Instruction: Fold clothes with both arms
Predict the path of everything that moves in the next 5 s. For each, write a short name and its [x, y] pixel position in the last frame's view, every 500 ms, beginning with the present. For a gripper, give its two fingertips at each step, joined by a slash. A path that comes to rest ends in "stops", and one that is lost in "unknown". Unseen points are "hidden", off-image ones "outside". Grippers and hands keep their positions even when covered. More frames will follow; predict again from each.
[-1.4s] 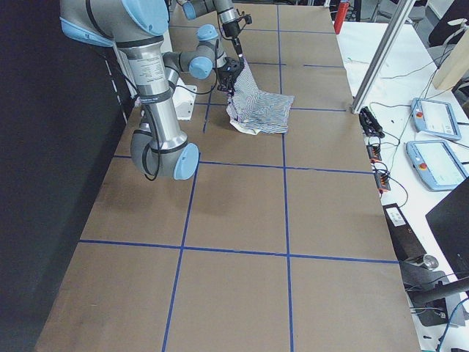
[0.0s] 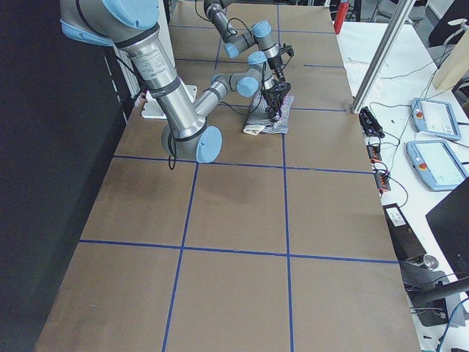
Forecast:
robot's left gripper: [285, 88]/[285, 89] [285, 90]/[285, 90] [285, 91]/[285, 91] [285, 90]/[285, 92] [288, 79]/[288, 84] [292, 70]/[291, 76] stops
robot's right gripper: [280, 116]/[280, 117] [282, 117]/[282, 118] [286, 120]/[285, 121] [286, 121]/[286, 122] [288, 105]/[283, 116] [278, 100]/[276, 112] [268, 108]/[269, 118] [267, 112]/[268, 122] [272, 115]/[274, 125] [286, 118]/[288, 127] [303, 120]/[305, 129]

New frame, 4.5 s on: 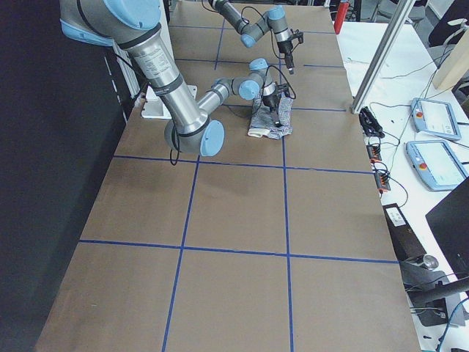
robot's left gripper: [293, 69]/[292, 75] [292, 69]/[291, 75] [287, 76]/[288, 82] [278, 91]/[279, 98] [281, 95]/[283, 104] [291, 91]/[293, 100] [301, 85]/[305, 95] [300, 79]/[302, 87] [293, 45]/[291, 54] [290, 8]/[285, 17] outside/[275, 4]
robot's right gripper: [285, 118]/[287, 127] [302, 120]/[304, 129] [310, 110]/[312, 121] [309, 108]/[311, 120] [308, 110]/[310, 121] [307, 112]/[309, 124] [307, 114]/[309, 125] [306, 113]/[308, 126] [304, 120]/[309, 134] [295, 172]/[305, 190] [267, 223]/[273, 245]

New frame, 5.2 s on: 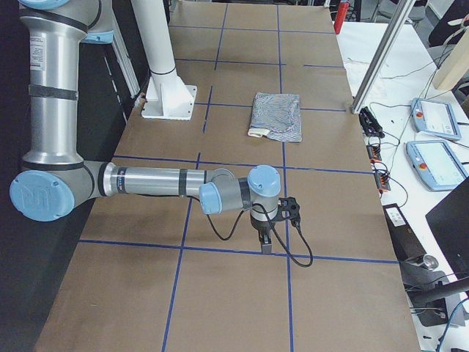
robot's left gripper: outside outside/[258, 0] stops
robot's right gripper: [261, 226]/[266, 250] [255, 225]/[256, 250] [252, 228]/[252, 253] [249, 228]/[249, 253] [244, 231]/[243, 256] [245, 230]/[244, 255] stops

